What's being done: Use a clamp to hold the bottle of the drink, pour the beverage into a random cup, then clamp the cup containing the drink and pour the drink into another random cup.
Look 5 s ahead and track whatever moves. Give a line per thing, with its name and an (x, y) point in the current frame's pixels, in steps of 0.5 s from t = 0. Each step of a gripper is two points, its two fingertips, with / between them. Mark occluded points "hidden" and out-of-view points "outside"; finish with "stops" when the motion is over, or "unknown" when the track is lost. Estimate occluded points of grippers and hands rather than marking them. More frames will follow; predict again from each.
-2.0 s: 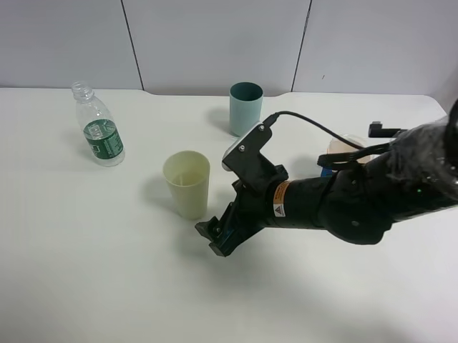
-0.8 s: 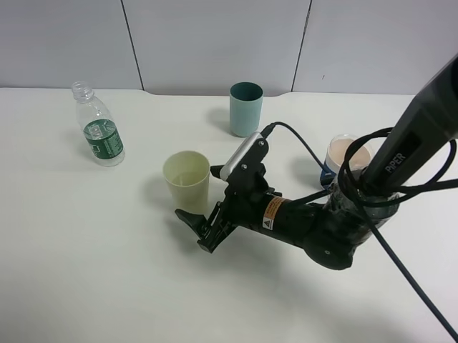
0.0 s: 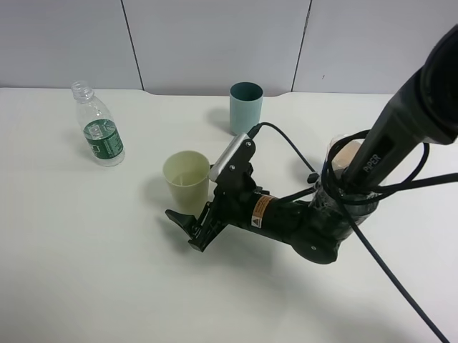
pale green cup: (188, 184) (188, 184) (188, 184) (188, 184) (187, 184) (183, 184) (178, 175) (184, 124) (221, 81) (284, 37) (302, 31)
black robot gripper: (166, 212)/(202, 169) (160, 216)/(196, 174) (158, 214)/(194, 172) (156, 211)/(192, 169) (154, 208)/(190, 169) (157, 205)/(187, 173) (157, 193)/(183, 167) (155, 142)/(186, 117) (189, 99)/(222, 76) (247, 51)/(284, 32) (271, 37)/(306, 24)

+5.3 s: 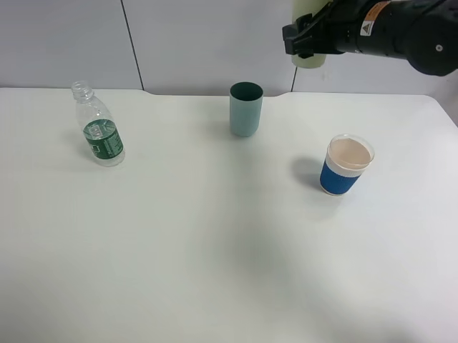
pale green cup: (311, 28) (282, 34) (281, 38) (290, 45) (281, 44) (276, 43) (279, 42) (278, 45) stops
black robot gripper: (283, 30)/(318, 21) (259, 45)/(289, 27) (259, 51)/(288, 29) (271, 61)/(293, 33) (263, 56)/(283, 30) (260, 57)/(278, 28) (265, 60)/(281, 26) (266, 66)/(280, 28) (267, 73)/(277, 30) (268, 77)/(275, 31) (272, 77)/(275, 30)

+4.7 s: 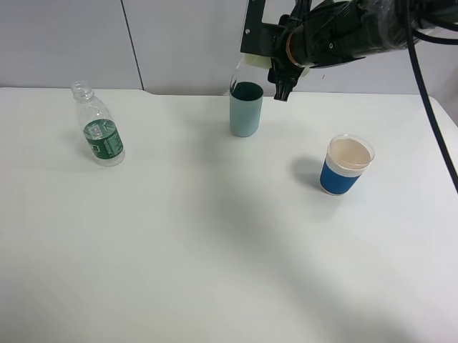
pale green cup: (276, 49) (281, 49) (281, 48) (282, 46) (283, 45) (283, 44) (284, 44) (284, 44) (284, 44) (283, 44) (280, 46)
black robot gripper: (269, 77)/(274, 30) (274, 76)/(276, 29) (274, 76)/(276, 29) (276, 76)/(276, 27) (277, 75)/(276, 27) (279, 74)/(276, 25) (282, 74)/(275, 25) (284, 74)/(274, 25) (286, 74)/(273, 25) (285, 74)/(271, 25) (279, 75)/(269, 27)

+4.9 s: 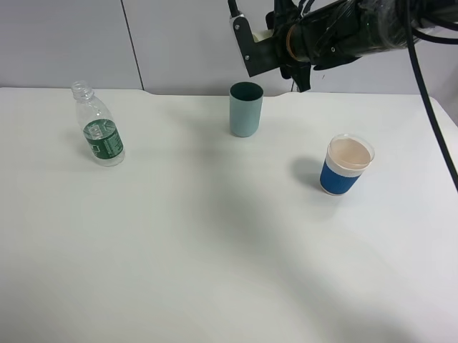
pale green cup: (281, 45) (276, 50) (215, 45) (155, 39) (131, 60) (148, 110) (157, 138) (164, 151) (167, 163) (168, 168) (168, 173)
black robot gripper: (282, 75)/(268, 26) (263, 73)/(276, 33) (193, 61)/(217, 29) (123, 48)/(157, 25) (98, 70)/(136, 49) (123, 130)/(154, 104) (133, 159)/(162, 132) (142, 169)/(168, 144) (145, 181)/(172, 154) (145, 191)/(175, 158) (143, 191)/(180, 154)

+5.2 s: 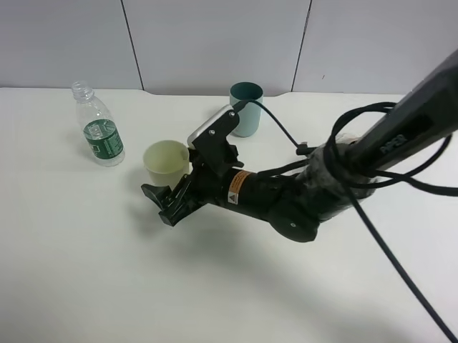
black robot gripper: (142, 186)/(185, 149) (170, 171)/(215, 135) (220, 107)/(270, 71) (330, 66)/(383, 50) outside outside outside outside outside outside outside

